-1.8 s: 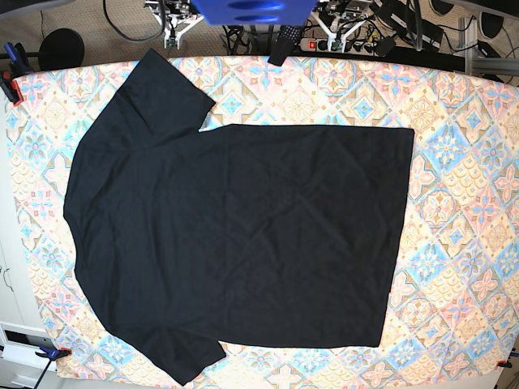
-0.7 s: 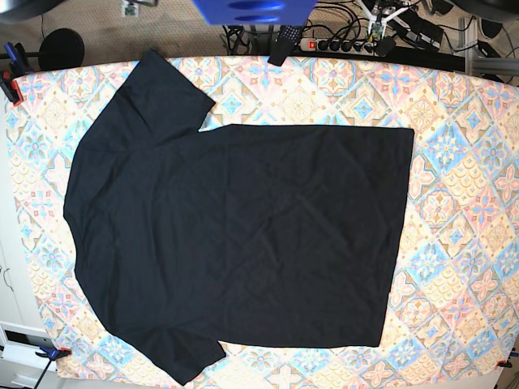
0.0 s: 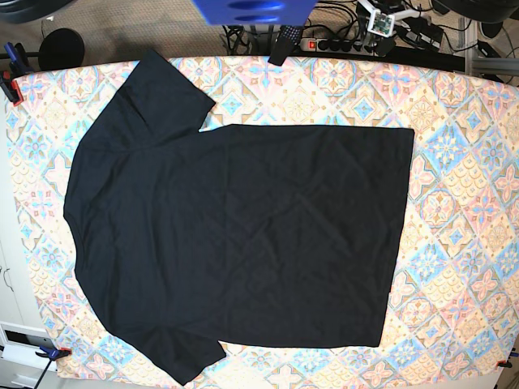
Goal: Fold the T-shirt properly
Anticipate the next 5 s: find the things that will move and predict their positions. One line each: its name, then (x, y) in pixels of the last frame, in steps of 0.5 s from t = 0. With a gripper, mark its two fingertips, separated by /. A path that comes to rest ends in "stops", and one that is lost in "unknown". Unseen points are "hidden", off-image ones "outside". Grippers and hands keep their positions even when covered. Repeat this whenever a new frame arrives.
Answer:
robot's left gripper: (368, 36)/(365, 35) (379, 90)/(375, 90) (409, 136)/(396, 143) (404, 132)/(395, 143) (396, 115)/(389, 126) (397, 136)/(391, 148) (384, 137)/(383, 137) stops
robot's right gripper: (56, 5)/(55, 5) (65, 44)/(64, 44) (88, 43)/(87, 43) (87, 45)/(86, 45) (87, 45)/(86, 45) (87, 45)/(86, 45) (116, 47)/(109, 47) (140, 103)/(123, 99) (127, 95)/(112, 89) (132, 93)/(118, 87) (145, 98)/(133, 93)

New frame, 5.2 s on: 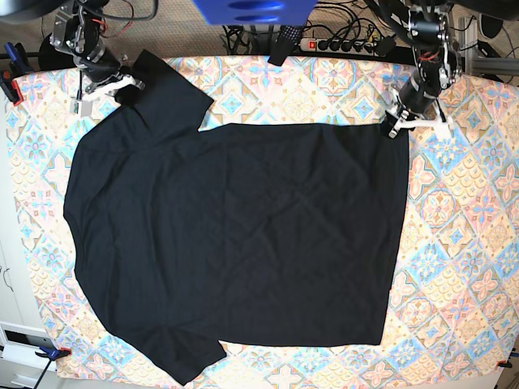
black T-shirt: (230, 228) (224, 199) (225, 185) (223, 214) (222, 227) stops
robot's left gripper: (383, 130)/(383, 130) (388, 97)/(387, 98) (394, 97)/(394, 98) (399, 166)/(398, 167) (396, 198)/(395, 199) (390, 197)/(389, 199) (395, 177)/(390, 185) (392, 156)/(387, 168) (389, 148)/(386, 160) (383, 172)/(382, 179) (382, 172)/(382, 173)
robot's right gripper: (139, 92)/(138, 92) (109, 55)/(108, 55) (98, 58)/(97, 58) (92, 134)/(91, 134) (92, 172)/(91, 172) (101, 197)/(93, 194) (89, 166)/(75, 164) (91, 146)/(78, 145) (92, 147)/(78, 146) (93, 145)/(79, 143) (103, 120)/(92, 115)

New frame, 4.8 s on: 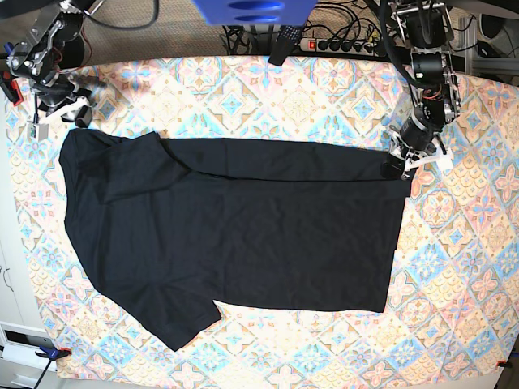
black T-shirt: (222, 230) (222, 230) (222, 230) (220, 218) (217, 185) (218, 161) stops
robot's left gripper: (382, 173)/(382, 174) (382, 171)/(382, 171) (382, 170)/(382, 170) (382, 162)/(382, 163) (387, 119)/(387, 119) (395, 98)/(394, 99) (396, 83)/(390, 98) (432, 111)/(426, 126) (428, 199)/(418, 213) (406, 230)/(392, 244) (390, 225)/(376, 239)
robot's right gripper: (93, 117)/(81, 113) (108, 127)/(97, 118) (113, 150)/(103, 141) (102, 139)/(101, 138) (84, 87)/(82, 86) (82, 75)/(78, 72) (64, 70)/(55, 62) (46, 90)/(35, 82) (64, 139)/(51, 135) (71, 155)/(57, 153) (69, 153)/(55, 151)

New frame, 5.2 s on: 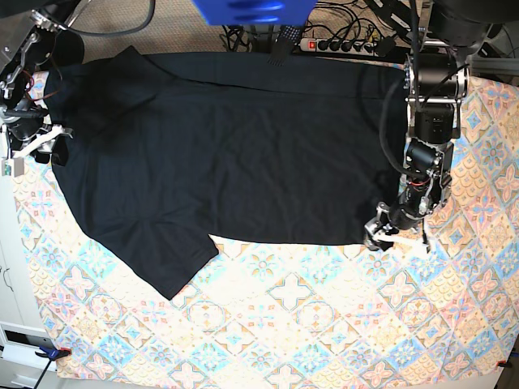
black T-shirt: (217, 158) (217, 158) (216, 156) (216, 156) (216, 155) (216, 154) (216, 154) (216, 153) (217, 152) (217, 151) (217, 141)
robot's left gripper: (374, 225)/(358, 237) (354, 223)/(353, 224) (349, 220)/(348, 221) (368, 212)/(367, 212) (369, 210)/(368, 210) (369, 209)/(368, 210) (373, 205)/(372, 206) (378, 205)/(378, 206) (381, 207)/(381, 207) (382, 207)/(381, 208) (386, 202)/(385, 203)
robot's right gripper: (69, 153)/(54, 151) (61, 161)/(47, 159) (72, 204)/(57, 204) (82, 242)/(67, 244) (91, 241)/(69, 247) (99, 236)/(79, 237) (97, 222)/(78, 219) (100, 210)/(79, 209) (104, 208)/(101, 208) (95, 212)/(94, 212) (64, 198)/(62, 198)

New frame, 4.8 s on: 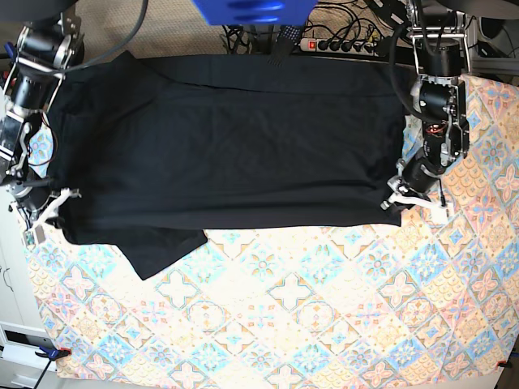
black T-shirt: (217, 148) (217, 131) (213, 119) (211, 114) (210, 114) (210, 113) (210, 113) (210, 113) (210, 113) (210, 110) (211, 107)
robot's left gripper: (386, 209)/(385, 210) (379, 183)/(379, 183) (384, 146)/(383, 147) (368, 123)/(367, 123) (373, 123)/(362, 125) (373, 123)/(362, 125) (374, 124)/(363, 126) (374, 124)/(363, 126) (374, 124)/(363, 126) (375, 124)/(364, 127) (374, 128)/(363, 131)
robot's right gripper: (68, 215)/(66, 215) (55, 178)/(53, 178) (57, 158)/(55, 159) (56, 154)/(54, 154) (50, 154)/(37, 156) (82, 188)/(68, 194) (131, 200)/(108, 212) (133, 198)/(111, 205) (123, 195)/(119, 196) (72, 186)/(70, 186) (60, 119)/(59, 119)

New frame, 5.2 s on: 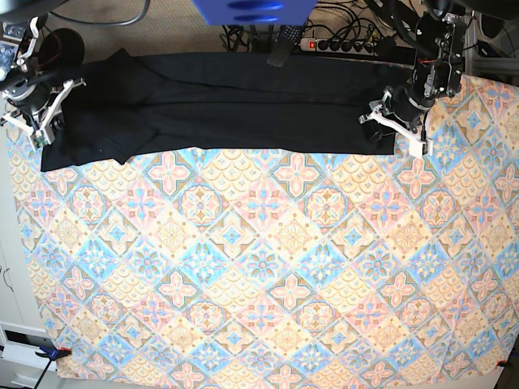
black T-shirt: (212, 105) (212, 105) (212, 105) (212, 105) (212, 105) (212, 105) (214, 107) (223, 115) (228, 120) (218, 119) (217, 118)
robot's left gripper: (374, 131)/(363, 133) (376, 130)/(365, 133) (404, 134)/(387, 140) (400, 123)/(383, 128) (393, 106)/(375, 109) (363, 98)/(352, 100) (396, 136)/(394, 137) (409, 154)/(406, 155) (324, 137)/(322, 137) (286, 127)/(284, 127) (286, 127)/(269, 126)
robot's right gripper: (61, 116)/(60, 116) (54, 101)/(38, 106) (74, 120)/(58, 125) (74, 121)/(57, 126) (73, 125)/(57, 130) (73, 126)/(57, 131) (73, 126)/(57, 131) (73, 126)/(57, 131) (73, 126)/(56, 131) (71, 131)/(54, 136) (71, 130)/(55, 135)

